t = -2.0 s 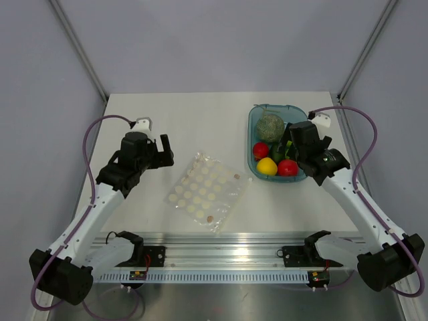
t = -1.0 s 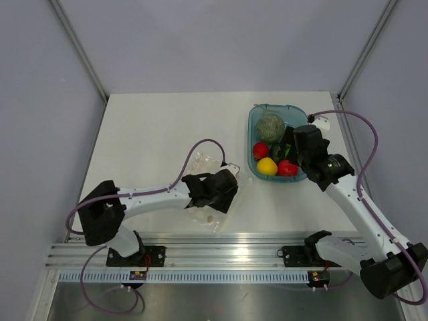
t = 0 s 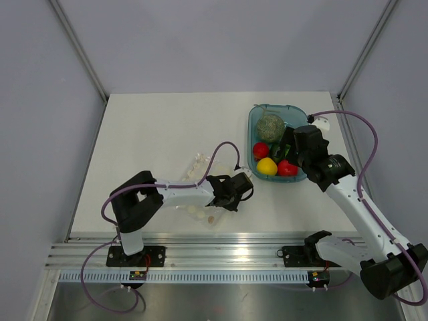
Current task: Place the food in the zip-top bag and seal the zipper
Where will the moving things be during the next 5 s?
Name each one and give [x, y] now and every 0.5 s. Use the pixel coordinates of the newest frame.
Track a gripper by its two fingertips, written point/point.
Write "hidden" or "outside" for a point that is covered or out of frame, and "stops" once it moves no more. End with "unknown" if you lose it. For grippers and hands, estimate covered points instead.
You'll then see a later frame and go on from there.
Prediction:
clear dotted zip-top bag: [208, 190] [198, 183] [201, 178] [203, 179] [203, 180] [203, 180] [201, 182] [199, 185] [199, 180] [196, 166] [192, 157]
robot's left gripper: [232, 204]/[232, 204] [217, 182]/[217, 182] [215, 168]/[215, 168] [216, 169]/[216, 169] [214, 168]/[214, 168] [214, 169]/[214, 169] [213, 170]/[213, 170] [213, 169]/[213, 169] [206, 165]/[206, 165] [199, 136]/[199, 136] [204, 157]/[204, 157]
robot's right gripper: [279, 149]/[301, 156] [269, 151]/[291, 158] [227, 158]/[244, 161] [218, 162]/[232, 164] [218, 160]/[227, 162] [220, 162]/[221, 163] [217, 163]/[220, 164] [212, 164]/[212, 164] [223, 154]/[223, 154] [215, 156]/[221, 158] [223, 155]/[229, 158]

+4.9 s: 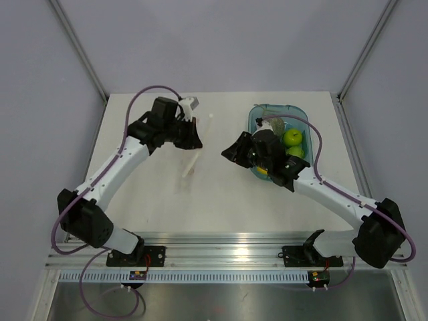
clear dotted zip-top bag: [191, 154] [197, 181] [200, 180] [200, 180] [201, 177] [205, 177] [210, 173] [215, 171] [213, 172] stops
robot's left gripper: [202, 146]/[202, 146] [214, 168]/[214, 168] [214, 166]/[214, 166] [214, 165]/[214, 165] [213, 167]/[213, 167] [211, 170]/[211, 170] [204, 161]/[205, 161] [205, 157]/[216, 155] [212, 155]/[219, 152] [213, 152]/[219, 150] [213, 150]/[220, 146]
robot's right gripper: [223, 153]/[229, 155] [218, 165]/[223, 167] [216, 166]/[219, 168] [217, 161]/[219, 163] [211, 157]/[213, 159] [214, 160]/[214, 160] [227, 152]/[227, 152] [224, 150]/[224, 150] [221, 151]/[221, 151] [220, 153]/[220, 153] [219, 154]/[219, 154]

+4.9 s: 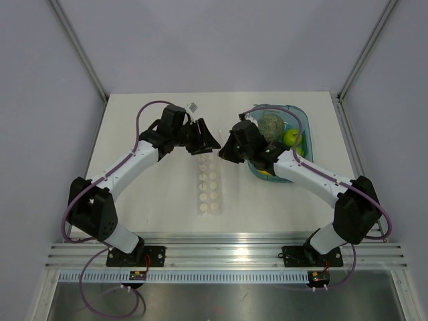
clear dotted zip-top bag: [211, 174] [210, 175] [215, 168] [210, 156] [203, 136] [203, 161] [199, 155] [198, 154] [199, 152] [206, 153] [206, 146]
robot's left gripper: [213, 150]/[220, 146] [216, 151]/[219, 150] [218, 162]/[219, 161] [199, 141]/[199, 141] [189, 133]/[189, 133] [197, 152]/[197, 152] [202, 140]/[202, 140] [203, 147]/[203, 147] [205, 143]/[205, 143] [207, 154]/[208, 154] [202, 147]/[202, 147]
robot's right gripper: [219, 154]/[219, 154] [220, 155]/[220, 155] [221, 148]/[221, 148] [229, 139]/[229, 139] [226, 127]/[226, 127] [230, 144]/[230, 144] [228, 140]/[228, 140] [220, 143]/[230, 145] [220, 148]/[222, 148] [220, 147]/[220, 147] [230, 145]/[230, 145]

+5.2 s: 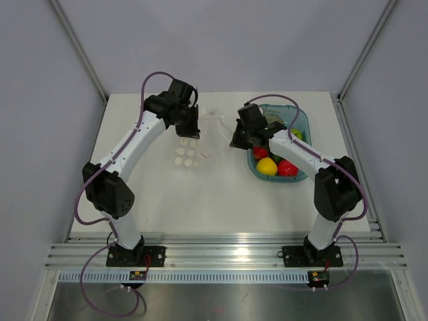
robot's left gripper: [199, 137]/[199, 137] [205, 147]/[205, 147] [209, 148]/[209, 148] [211, 145]/[211, 145] [213, 146]/[213, 146] [213, 146]/[213, 146] [214, 147]/[214, 147] [214, 147]/[214, 147] [214, 147]/[214, 147] stops
robot's right gripper: [232, 145]/[232, 145] [223, 141]/[238, 145] [226, 136]/[241, 139] [268, 110]/[287, 119] [265, 113]/[285, 115] [258, 111]/[274, 107] [257, 108]/[269, 105] [260, 105]/[260, 105] [271, 101]/[271, 101] [281, 104]/[281, 104] [276, 116]/[288, 117]

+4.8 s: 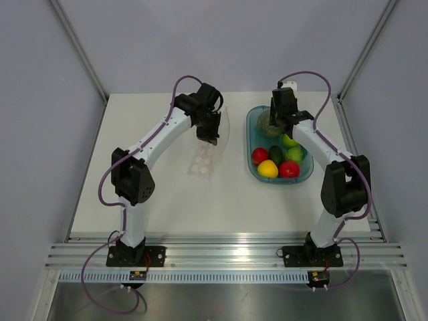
clear dotted zip-top bag: [209, 144] [209, 145] [210, 145] [211, 145] [214, 146] [216, 147] [217, 148] stops
red pomegranate: [260, 156] [260, 156] [259, 156] [261, 153] [255, 142] [240, 134] [234, 139] [230, 146] [217, 157] stops
robot's left gripper: [216, 144]/[216, 144] [216, 145]/[216, 145] [217, 145]/[217, 145] [217, 146]/[217, 146] [223, 147]/[223, 147] [223, 147]/[223, 147] [224, 148]/[224, 148] [225, 146]/[225, 146] stops
robot's right gripper: [276, 119]/[286, 119] [265, 126]/[282, 130] [254, 149]/[269, 154] [255, 152]/[268, 157] [262, 131]/[275, 136] [236, 127]/[250, 131] [230, 137]/[244, 141] [229, 133]/[245, 138] [266, 147]/[284, 155] [262, 167]/[282, 173] [265, 165]/[280, 169]

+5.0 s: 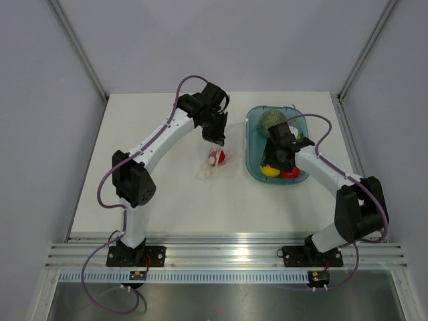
clear dotted zip-top bag: [219, 150] [219, 151] [218, 152] [216, 152] [216, 152] [223, 127] [222, 125] [212, 141] stops
red pomegranate: [217, 157] [216, 157] [212, 157] [208, 154] [207, 154] [234, 133] [230, 132] [203, 145] [198, 147] stops
yellow lemon: [270, 168] [259, 134] [235, 142] [220, 154] [217, 156] [231, 143] [226, 145] [206, 159] [203, 161] stops
robot's left gripper: [223, 144]/[223, 144] [223, 144]/[223, 144] [223, 145]/[223, 145] [222, 144]/[222, 144] [221, 143]/[221, 143] [210, 125]/[210, 125] [209, 126]/[209, 126] [204, 134]/[204, 134] [203, 137]/[211, 137] [210, 137]/[210, 137] [216, 136]/[216, 136]
robot's right gripper: [265, 165]/[280, 169] [252, 134]/[268, 137] [227, 140]/[247, 143] [236, 136]/[246, 138] [235, 154]/[241, 155] [231, 123]/[231, 123] [232, 127]/[232, 127] [233, 144]/[233, 144] [237, 144]/[237, 144] [238, 144]/[238, 144] [234, 136]/[250, 140]

